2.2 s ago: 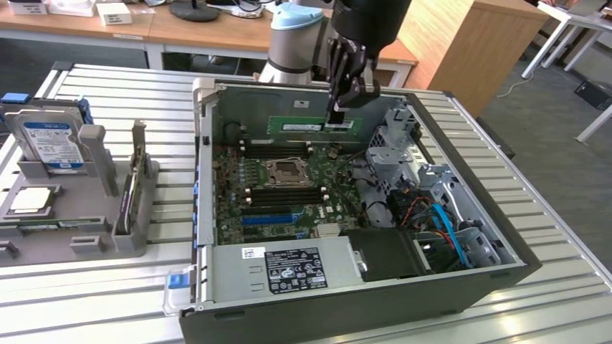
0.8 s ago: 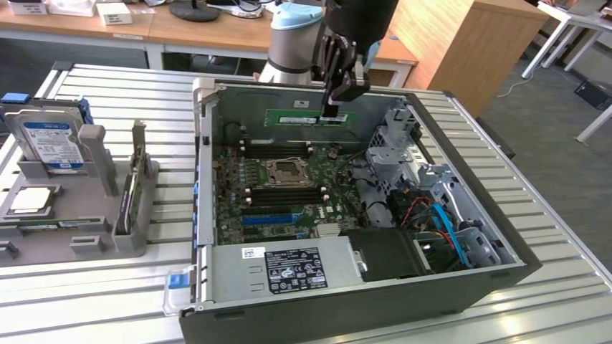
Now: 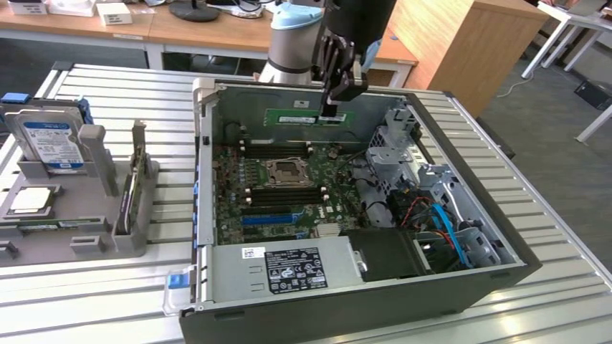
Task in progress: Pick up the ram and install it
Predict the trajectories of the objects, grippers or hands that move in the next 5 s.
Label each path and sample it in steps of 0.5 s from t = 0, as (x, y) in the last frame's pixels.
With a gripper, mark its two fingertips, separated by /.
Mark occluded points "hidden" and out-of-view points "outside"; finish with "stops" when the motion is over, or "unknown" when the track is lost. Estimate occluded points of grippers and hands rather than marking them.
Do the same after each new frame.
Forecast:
green RAM stick: (309, 118) (308, 123) (306, 128) (305, 133) (304, 137) (303, 142) stops
black robot gripper: (329, 117)/(328, 113) (328, 121)/(327, 118) (326, 125)/(325, 122) (324, 130)/(323, 126) (323, 134)/(322, 131) (322, 139)/(321, 135) (321, 141)/(320, 137) stops

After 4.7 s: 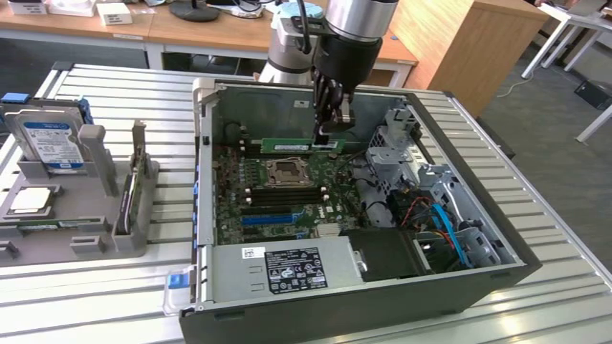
green RAM stick: (302, 146) (302, 146) (302, 147) (302, 148) (301, 151) (300, 155) (299, 158) (299, 160) (298, 162) stops
black robot gripper: (320, 144)/(319, 140) (320, 144)/(319, 140) (320, 145)/(319, 141) (320, 146)/(319, 142) (320, 149)/(319, 146) (318, 153)/(317, 149) (317, 156)/(316, 152) (316, 158)/(315, 155) (316, 161)/(315, 157) stops

